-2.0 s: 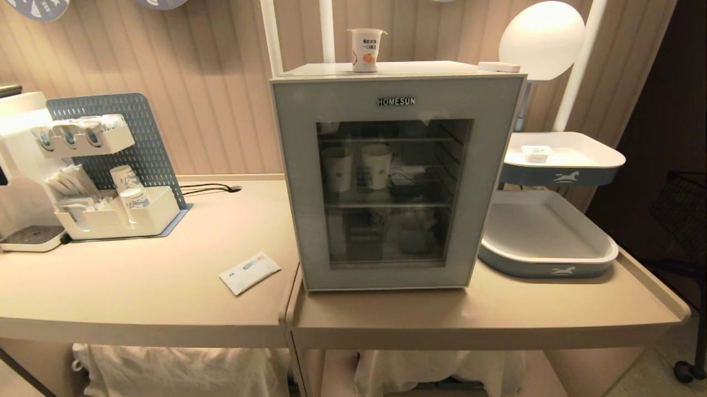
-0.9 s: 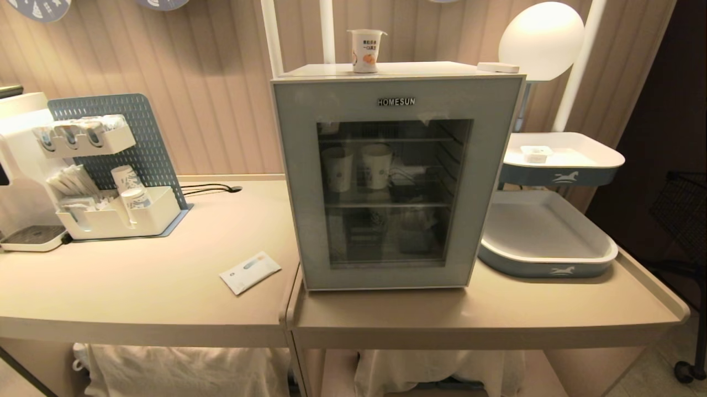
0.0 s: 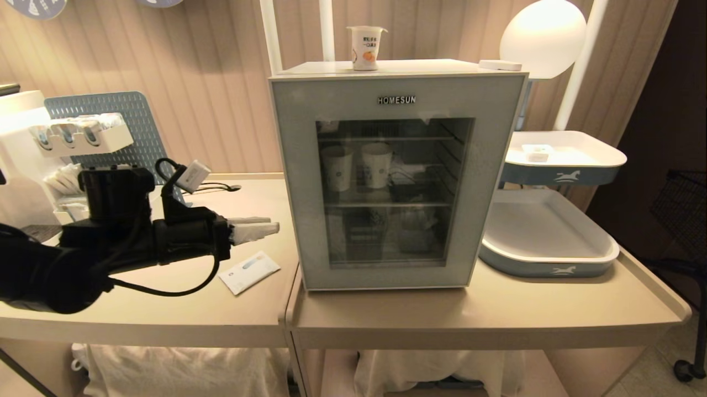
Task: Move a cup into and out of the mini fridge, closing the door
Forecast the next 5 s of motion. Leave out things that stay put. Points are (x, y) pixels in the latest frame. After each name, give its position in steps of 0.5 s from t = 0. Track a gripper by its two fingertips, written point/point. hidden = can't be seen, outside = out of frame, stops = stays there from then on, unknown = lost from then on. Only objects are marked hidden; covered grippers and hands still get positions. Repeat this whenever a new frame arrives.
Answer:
robot's left gripper: (267, 220)/(276, 224) (280, 198)/(299, 216) (287, 204)/(310, 215) (298, 211)/(319, 220) (283, 215)/(292, 230) (274, 221)/(272, 240) (267, 210)/(268, 223) (263, 204)/(268, 208) (261, 201)/(268, 201) (269, 200)/(269, 199) (288, 199)/(289, 199)

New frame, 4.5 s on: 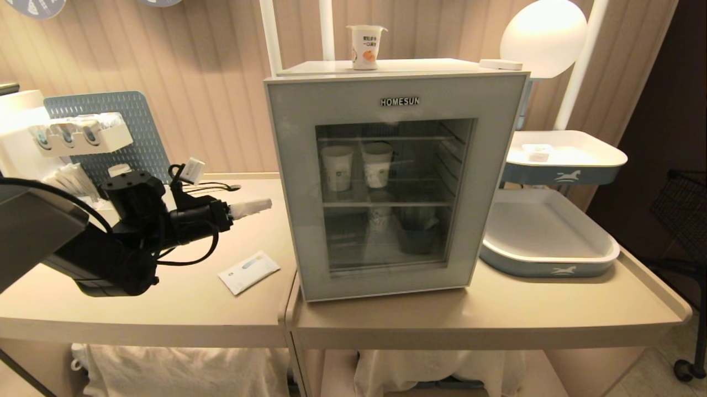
mini fridge glass door: (392, 193) (393, 194) (395, 197) (405, 213) (485, 227) (571, 241) (583, 233) (590, 225) (597, 216) stops
robot's left gripper: (270, 200)/(270, 200) (290, 200)/(290, 200) (299, 218)/(300, 218) (300, 231)/(301, 231) (360, 276)/(360, 277) (396, 317)/(396, 319) (346, 247)/(347, 248) (327, 224)/(327, 224) (195, 150)/(195, 149) outside outside

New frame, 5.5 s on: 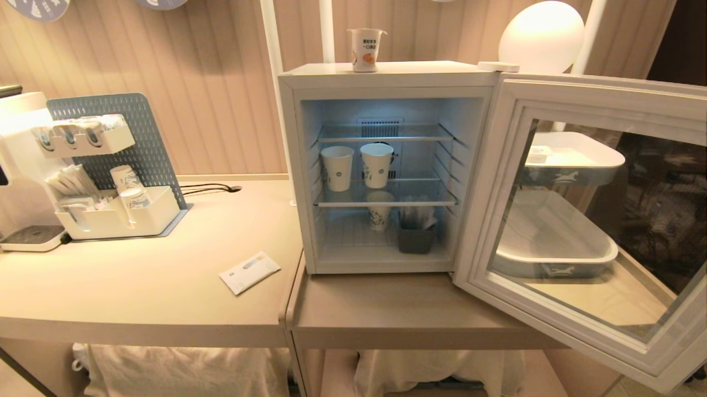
white yogurt cup with orange print: (366, 50) (366, 50) (366, 51) (366, 51) (366, 50) (366, 50) (366, 50) (367, 50) (369, 50) (395, 48) (440, 47)
mini fridge glass door: (594, 217) (594, 218) (593, 218) (593, 218) (594, 218) (594, 217) (594, 217) (596, 217) (599, 217) (620, 220) (654, 229)

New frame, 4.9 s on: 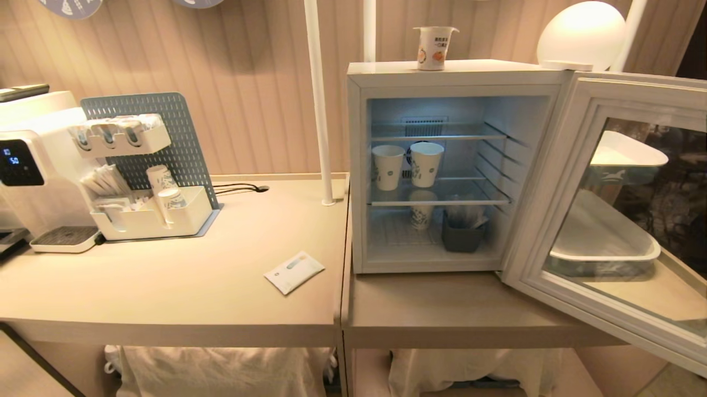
white yogurt cup with orange print: (434, 47) (456, 47) (466, 47) (474, 46) (476, 46) (476, 46) (476, 46) (477, 47) (478, 47) (486, 47) (518, 46)
mini fridge glass door: (648, 226) (668, 235) (675, 244) (681, 253) stops
robot's right gripper: outside outside outside outside outside (685, 51)/(688, 51) (516, 42)/(543, 47) (454, 66)/(491, 69) (448, 70)/(485, 72) (465, 70)/(477, 71) (501, 65)/(515, 66)

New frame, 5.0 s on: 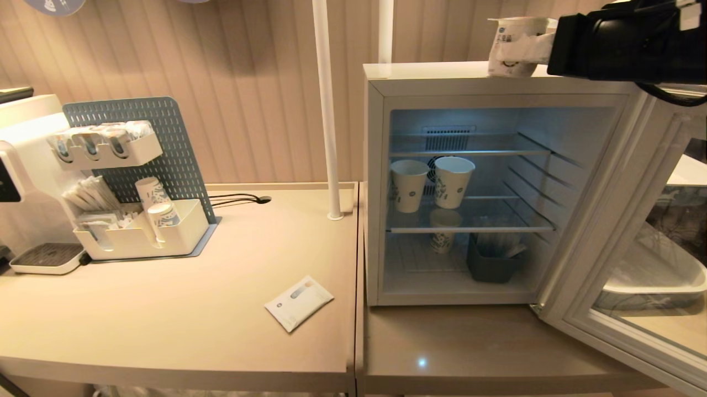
white yogurt cup with orange print: (518, 46) (650, 33) hidden hidden hidden hidden hidden hidden hidden hidden hidden
robot's right gripper: (501, 65)/(515, 66) (635, 51)/(655, 53) outside outside outside outside outside outside outside outside (682, 340)/(699, 331)

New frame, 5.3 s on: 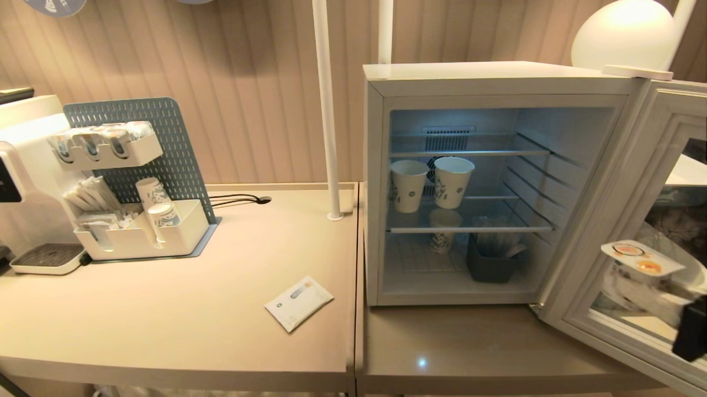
white yogurt cup with orange print: (635, 277) (561, 233) (513, 206) (507, 201) (503, 195) stops
robot's right gripper: (623, 290)/(641, 285) (532, 229)/(550, 227) (496, 217)/(514, 216) (504, 207)/(521, 207) (499, 209)/(514, 209) (494, 214)/(510, 214) (487, 217)/(526, 216) (488, 210)/(537, 208) (498, 204)/(555, 203) (511, 214)/(575, 212) (597, 217)/(637, 216)

